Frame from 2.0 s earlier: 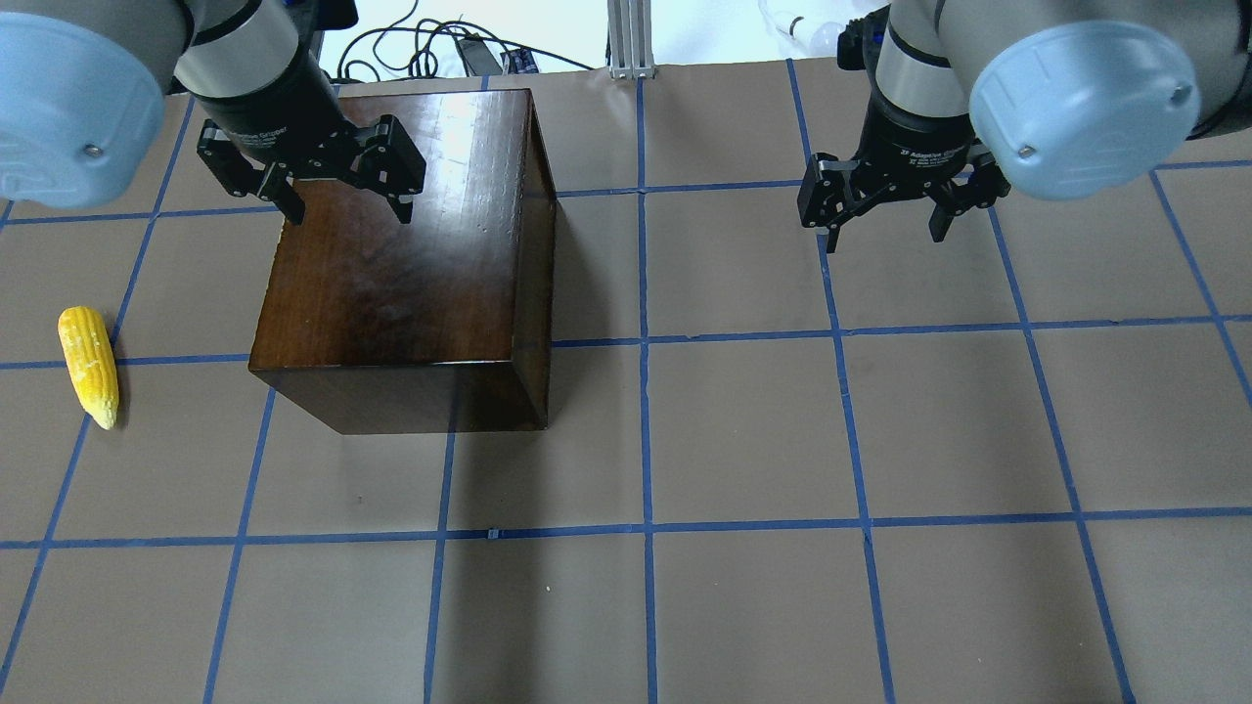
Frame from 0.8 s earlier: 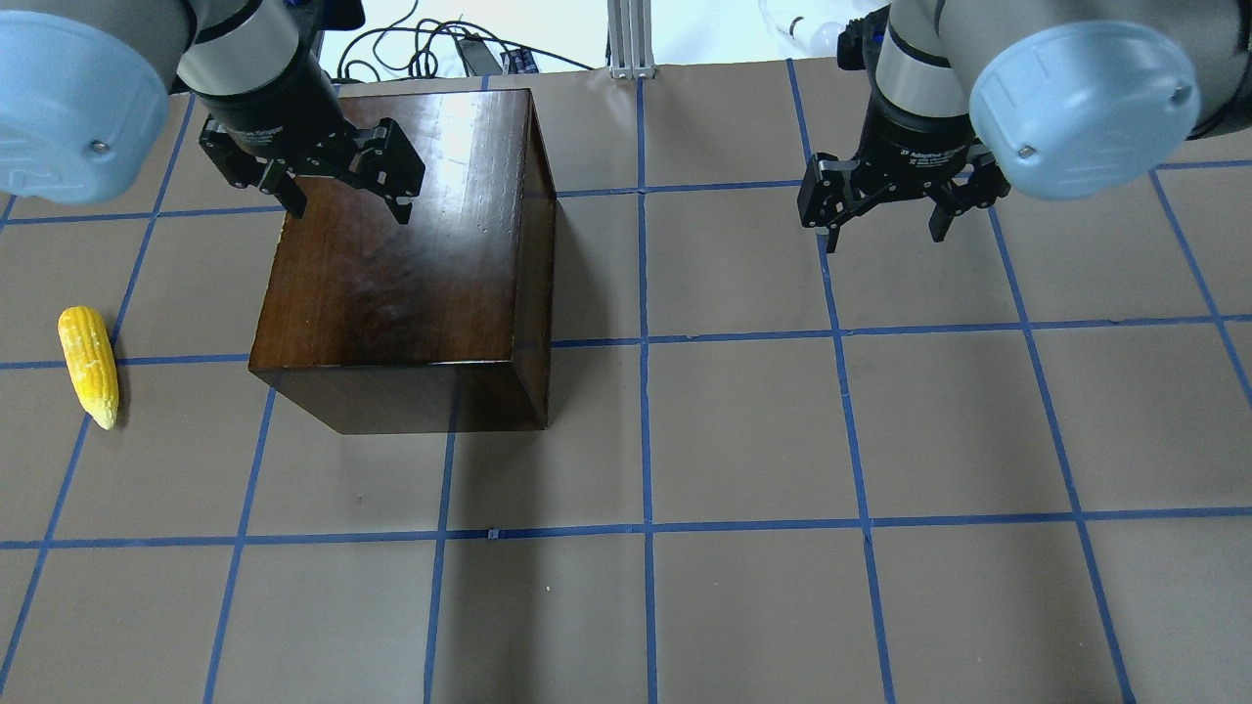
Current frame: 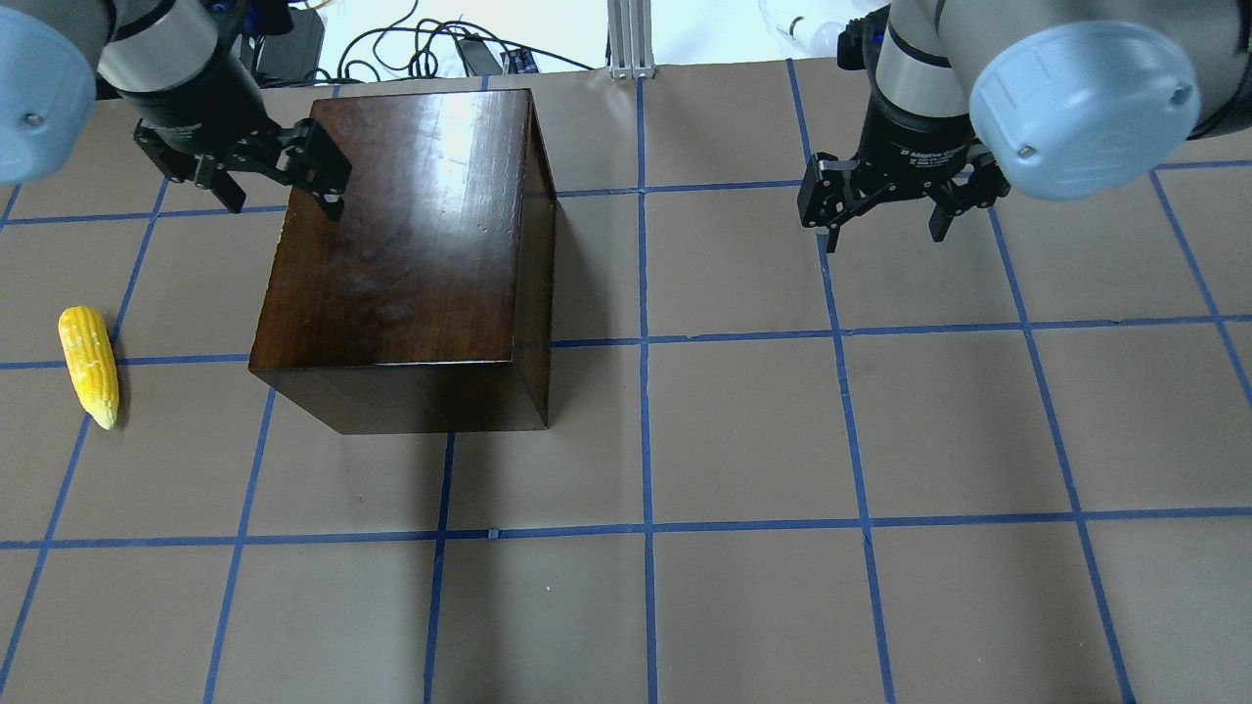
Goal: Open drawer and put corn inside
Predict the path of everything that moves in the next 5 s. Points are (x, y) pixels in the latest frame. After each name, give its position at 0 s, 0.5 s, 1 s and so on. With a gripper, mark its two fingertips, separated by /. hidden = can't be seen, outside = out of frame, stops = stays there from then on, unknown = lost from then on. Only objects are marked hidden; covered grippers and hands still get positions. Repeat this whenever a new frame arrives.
robot's left gripper: (242, 207)/(332, 213) (173, 226)/(248, 225) (175, 239)/(242, 231) (200, 251)/(261, 239) (222, 264)/(279, 250) (237, 272)/(292, 257) (245, 276)/(298, 260) (246, 274)/(300, 259) (248, 273)/(301, 258) (243, 270)/(297, 255) (232, 271)/(287, 256)

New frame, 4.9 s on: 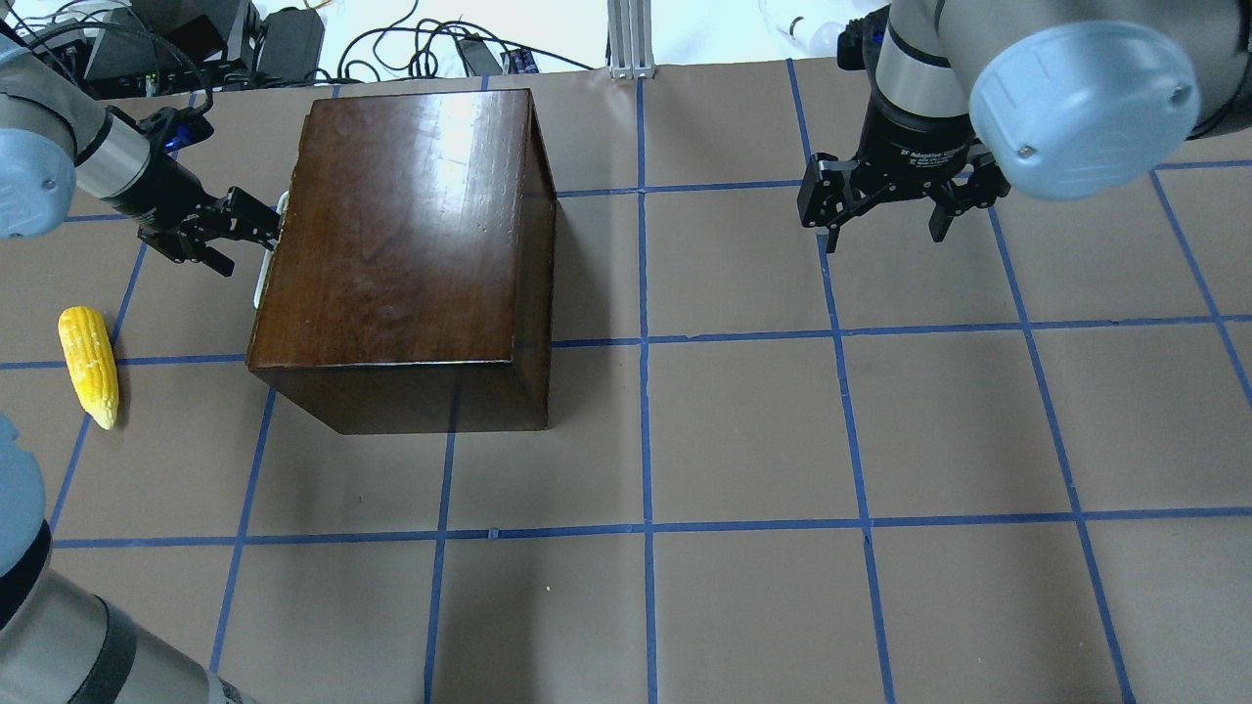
wooden drawer with dark front: (356, 250) (339, 253) (314, 256) (302, 258) (290, 259) (279, 260) (274, 262) stops
robot's left gripper: (236, 270)/(290, 255) (218, 274)/(272, 258) (190, 275)/(244, 257) (172, 279)/(226, 259) (159, 282)/(213, 262) (144, 284)/(199, 265) (132, 285)/(187, 266) (109, 280)/(167, 261) (38, 280)/(106, 266) (18, 304)/(89, 301) (29, 332)/(95, 332)

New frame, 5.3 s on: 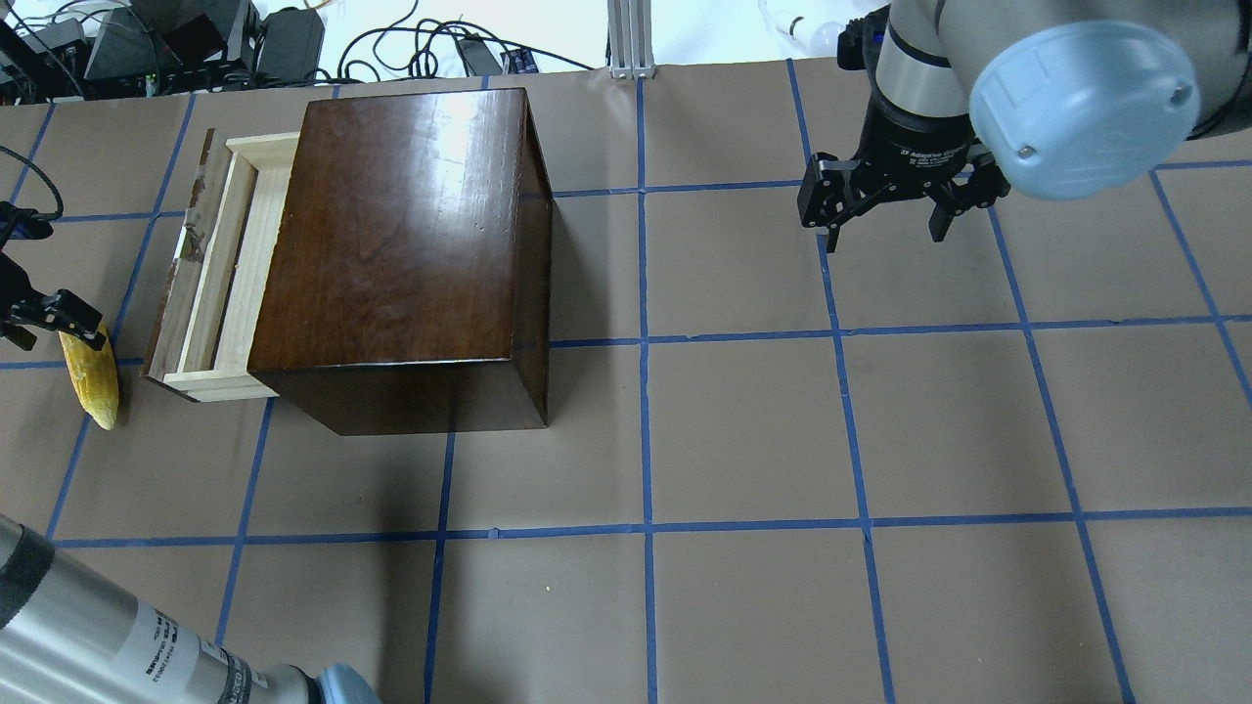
yellow corn cob: (90, 366) (90, 366) (91, 366) (83, 356) (65, 334) (65, 301) (76, 263) (148, 240) (182, 250) (213, 263) (243, 277)
robot's left gripper: (36, 344)/(100, 344) (53, 345)/(114, 343) (73, 348)/(108, 348) (81, 346)/(99, 346) (58, 322)/(76, 321) (45, 283)/(63, 283) (73, 241)/(92, 243) (150, 214)/(168, 219) (198, 228)/(215, 233) (210, 238)/(228, 243) (199, 235)/(235, 245)

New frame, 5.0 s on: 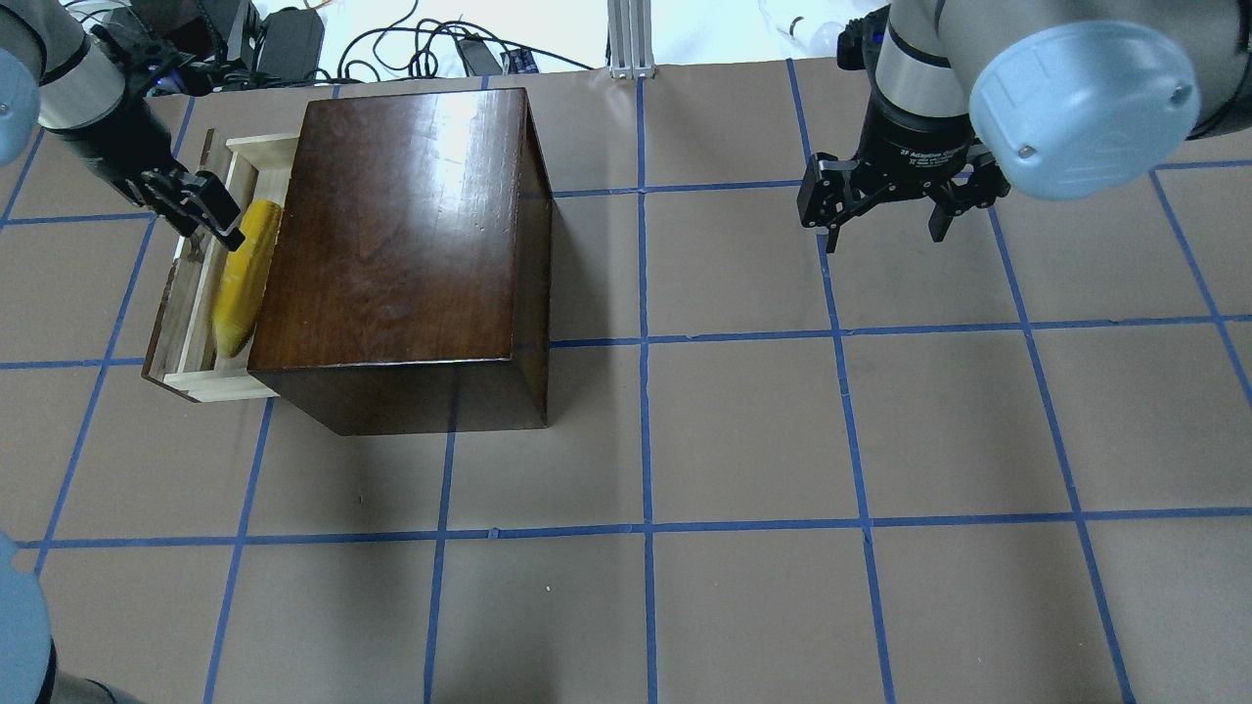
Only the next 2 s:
robot's left gripper: (198, 234)/(236, 245) (171, 214)/(235, 230) (168, 192)/(243, 206) (239, 181)/(332, 181) (264, 190)/(369, 185)

